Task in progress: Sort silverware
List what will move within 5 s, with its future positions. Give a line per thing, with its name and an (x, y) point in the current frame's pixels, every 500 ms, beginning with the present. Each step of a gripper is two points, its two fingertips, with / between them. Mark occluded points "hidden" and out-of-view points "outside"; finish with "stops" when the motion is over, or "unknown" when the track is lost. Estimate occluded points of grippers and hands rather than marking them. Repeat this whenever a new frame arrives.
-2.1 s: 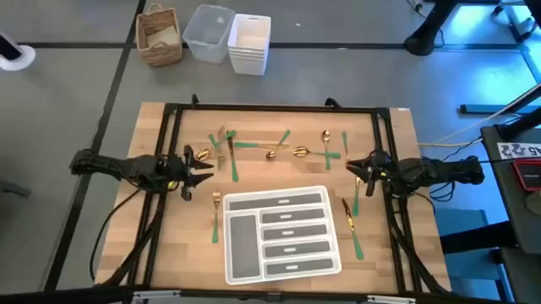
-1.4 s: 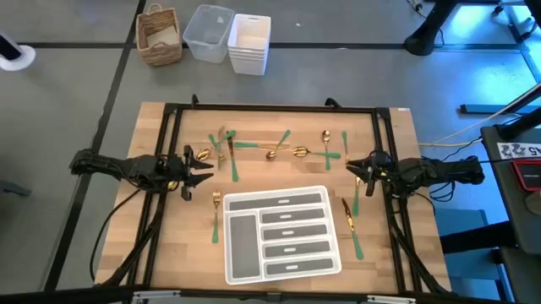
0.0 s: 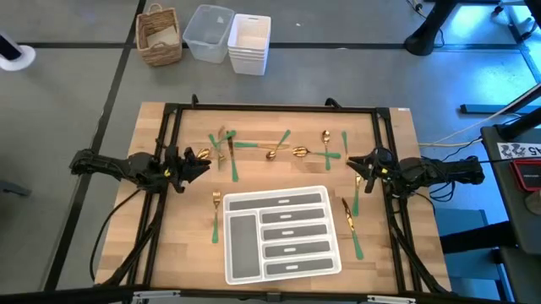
large green-handled gold fork: (216, 217) (216, 217) (216, 217) (216, 217) (216, 217) (213, 216) (207, 215) (216, 201) (255, 176) (273, 189) (280, 203)
robot's left gripper: (211, 163)/(210, 167) (216, 164)/(215, 169) (211, 202)/(215, 203) (207, 210)/(213, 211) (215, 211)/(221, 213) (210, 207)/(213, 208) (211, 206)/(211, 206) (214, 195)/(214, 195) (260, 165)/(261, 166) (281, 196)/(281, 196) (285, 204)/(285, 204)

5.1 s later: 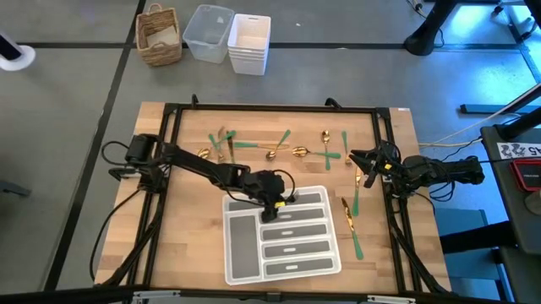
large green-handled gold spoon: (316, 154) (316, 154) (316, 154) (316, 154) (316, 154) (316, 154) (315, 153) (312, 149) (303, 166) (301, 195) (299, 223)
robot's left gripper: (285, 204)/(285, 205) (284, 203)/(284, 208) (282, 185)/(282, 189) (268, 162)/(269, 166) (257, 158)/(258, 162) (256, 158)/(257, 162) (256, 157)/(258, 161) (256, 157)/(258, 161) (248, 156)/(249, 161) (246, 152)/(247, 156) (245, 153)/(245, 157)
robot's right gripper: (350, 155)/(351, 151) (350, 155)/(352, 151) (346, 153)/(348, 149) (322, 152)/(324, 147) (313, 153)/(315, 148) (310, 155)/(311, 150) (311, 154)/(311, 153) (307, 149)/(307, 148) (296, 166)/(297, 166) (297, 212)/(297, 212) (296, 234)/(296, 234)

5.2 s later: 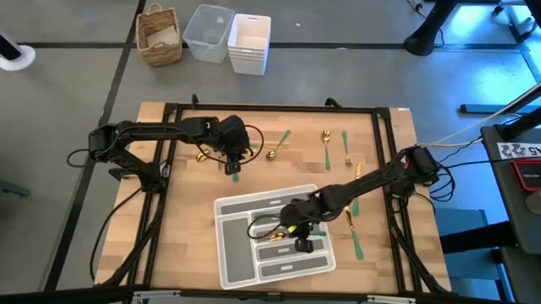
large green-handled gold spoon: (216, 146) (216, 146) (216, 146) (216, 146) (216, 146) (214, 146) (212, 146) (214, 149) (236, 174) (258, 198) (278, 221)
robot's left gripper: (244, 153)/(245, 158) (243, 154)/(244, 158) (233, 149)/(235, 153) (222, 143)/(223, 147) (212, 143)/(214, 147) (209, 147)/(211, 150) (209, 149)/(210, 150) (208, 146)/(208, 146) (249, 165)/(249, 165) (278, 207)/(277, 208) (282, 229)/(282, 230)
robot's right gripper: (290, 237)/(290, 237) (288, 233)/(287, 231) (294, 230)/(294, 225) (304, 214)/(304, 208) (306, 200)/(306, 195) (307, 199)/(306, 193) (307, 199)/(306, 193) (312, 186)/(312, 180) (323, 163)/(324, 157) (335, 134)/(338, 129) (335, 133)/(339, 129)

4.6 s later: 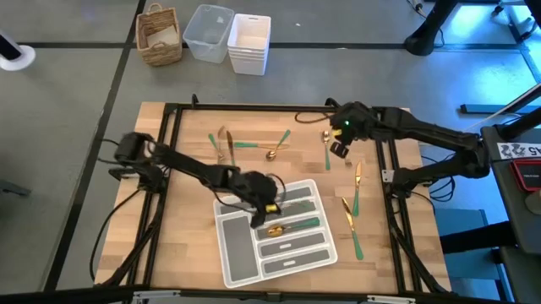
large green-handled gold spoon: (262, 203) (281, 225) (285, 229) stops
small green-handled gold spoon: (326, 149) (326, 149) (326, 149) (326, 149) (326, 149) (328, 149) (317, 148) (295, 174) (290, 216) (292, 225) (292, 226)
robot's left gripper: (282, 214)/(282, 215) (280, 227)/(280, 228) (281, 226)/(280, 229) (284, 218)/(283, 223) (279, 207)/(278, 211) (275, 205)/(274, 209) (254, 184)/(254, 188) (237, 172)/(237, 176) (240, 166)/(241, 170) stops
robot's right gripper: (334, 133)/(337, 128) (333, 135)/(337, 132) (327, 140)/(331, 138) (328, 140)/(332, 138) (323, 147)/(327, 145) (325, 148)/(326, 147) (311, 146)/(311, 146) (285, 167)/(285, 167) (283, 216)/(283, 216) (284, 227)/(283, 225) (283, 227)/(283, 221)

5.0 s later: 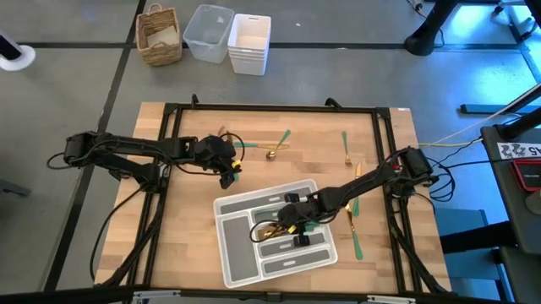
small green-handled gold fork: hidden (217, 149) (217, 149) (217, 149) (217, 149) (217, 149) (217, 149) (220, 143) (230, 154) (251, 184) (269, 206)
robot's left gripper: (240, 167)/(242, 170) (239, 159)/(241, 161) (225, 148)/(226, 151) (218, 147)/(218, 150) (216, 145)/(216, 149) (218, 145)/(218, 149) (218, 147)/(218, 148) (219, 142)/(219, 142) (235, 154)/(235, 154) (263, 192)/(263, 192) (275, 206)/(275, 206)
robot's right gripper: (283, 227)/(283, 221) (285, 214)/(284, 208) (298, 199)/(297, 193) (302, 198)/(301, 192) (302, 198)/(301, 192) (302, 198)/(301, 192) (302, 198)/(301, 192) (303, 198)/(302, 191) (306, 184)/(306, 177) (312, 158)/(313, 151) (320, 139)/(321, 132)

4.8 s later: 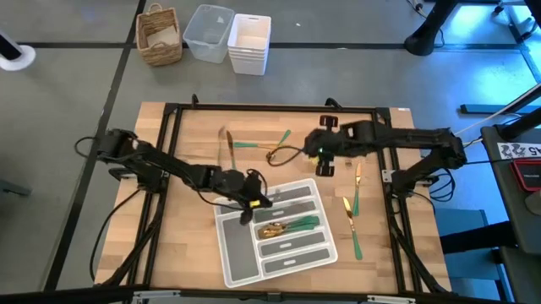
small green-handled gold fork: (265, 203) (273, 209) (280, 213) stops
slim green-handled gold knife: (220, 148) (220, 148) (220, 148) (220, 148) (220, 148) (220, 148) (219, 147) (218, 144) (252, 158) (270, 186) (281, 199)
robot's left gripper: (273, 205)/(273, 205) (274, 207)/(274, 208) (272, 201)/(272, 207) (245, 153)/(248, 156) (221, 141)/(226, 143) (217, 144)/(222, 145) (220, 147)/(222, 148) (219, 144)/(219, 144) (260, 155)/(260, 155) (280, 195)/(280, 195) (281, 202)/(281, 202)
robot's right gripper: (314, 148)/(315, 141) (329, 134)/(331, 128) (327, 156)/(329, 151) (327, 160)/(329, 155) (321, 154)/(323, 149) (310, 139)/(312, 133) (310, 138)/(312, 133) (314, 145)/(316, 140) (317, 149)/(319, 144) stops

